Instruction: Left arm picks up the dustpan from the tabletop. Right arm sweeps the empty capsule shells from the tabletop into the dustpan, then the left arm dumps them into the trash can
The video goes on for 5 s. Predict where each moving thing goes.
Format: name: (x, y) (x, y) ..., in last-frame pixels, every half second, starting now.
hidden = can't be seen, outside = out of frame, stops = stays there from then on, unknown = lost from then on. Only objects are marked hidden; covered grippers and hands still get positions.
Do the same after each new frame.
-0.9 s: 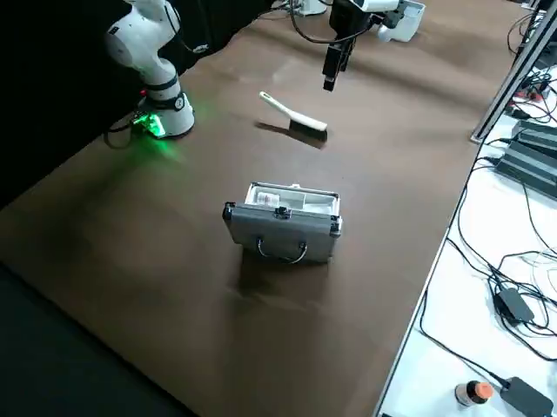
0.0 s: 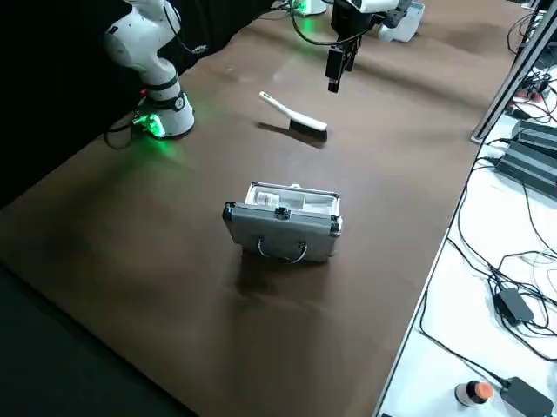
pale green dustpan: hidden (465, 0) (455, 2) (444, 4) (440, 6) (436, 9) stops

